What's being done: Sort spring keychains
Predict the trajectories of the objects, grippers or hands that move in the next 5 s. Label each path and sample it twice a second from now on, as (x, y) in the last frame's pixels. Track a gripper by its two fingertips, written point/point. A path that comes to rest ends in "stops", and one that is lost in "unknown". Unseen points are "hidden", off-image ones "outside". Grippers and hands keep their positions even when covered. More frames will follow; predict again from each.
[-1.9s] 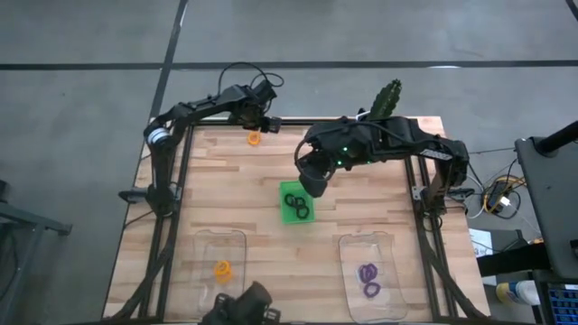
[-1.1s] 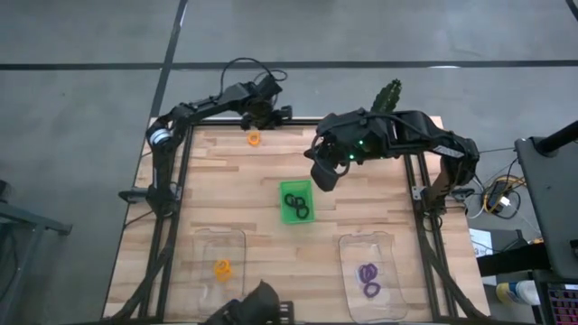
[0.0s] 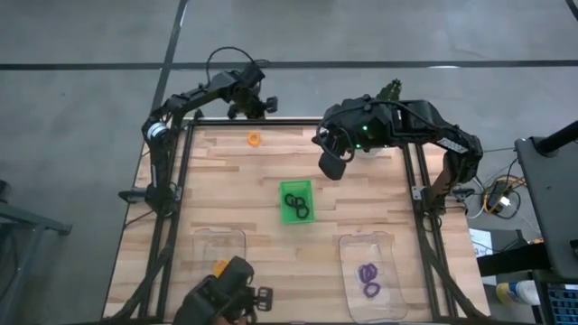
robot's left gripper: (264, 119)/(264, 119) (236, 113)/(236, 113) (236, 128)/(236, 128) (237, 128)/(237, 128) (245, 139)/(245, 139) (256, 136)/(256, 136) (292, 124)/(292, 124) (276, 114)/(276, 114) (263, 127)/(263, 127) (255, 142)/(255, 142) (253, 140)/(253, 140)
robot's right gripper: (313, 141)/(313, 141) (315, 141)/(315, 141) (316, 139)/(317, 139) (317, 136)/(317, 136) (316, 136)/(316, 136) (315, 136)/(315, 136) (318, 138)/(318, 138) (328, 128)/(328, 128) (354, 103)/(355, 103) (370, 104)/(370, 104) (377, 105)/(377, 105)

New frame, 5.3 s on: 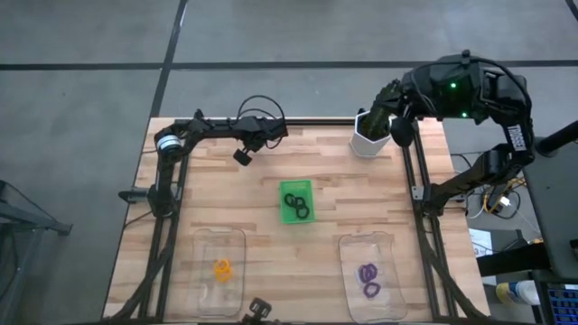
robot's left gripper: (253, 141)/(253, 141) (252, 139)/(252, 139) (257, 146)/(257, 146) (263, 161)/(263, 161) (267, 158)/(267, 158) (263, 163)/(270, 162) (260, 165)/(267, 166) (263, 169)/(264, 169) (274, 162)/(275, 162) (246, 199)/(246, 199) (217, 247)/(217, 247)
robot's right gripper: (378, 105)/(378, 105) (379, 108)/(379, 108) (383, 104)/(383, 104) (387, 101)/(387, 101) (390, 101)/(390, 101) (386, 105)/(386, 105) (385, 105)/(385, 105) (384, 105)/(384, 105) (384, 103)/(384, 103) (380, 107)/(380, 107) (357, 119)/(357, 119)

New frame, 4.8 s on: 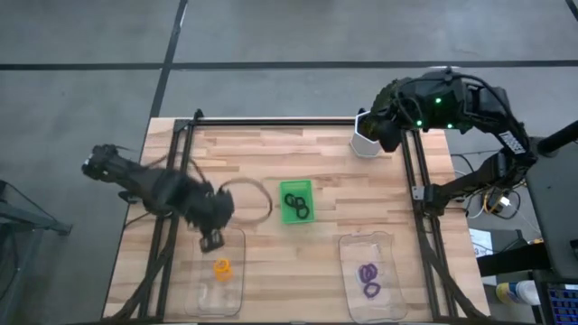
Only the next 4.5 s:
robot's left gripper: (220, 226)/(220, 226) (219, 264)/(219, 264) (221, 261)/(223, 269) (236, 241)/(236, 242) (257, 172)/(257, 172) (223, 145)/(223, 145) (228, 165)/(228, 165) (229, 175)/(229, 175) stops
robot's right gripper: (368, 116)/(368, 116) (348, 122)/(348, 122) (342, 133)/(342, 133) (331, 147)/(331, 147) (299, 156)/(299, 156) (344, 147)/(344, 147) (365, 160)/(365, 160) (370, 174)/(370, 173) (368, 181)/(368, 181) (365, 183)/(365, 183)

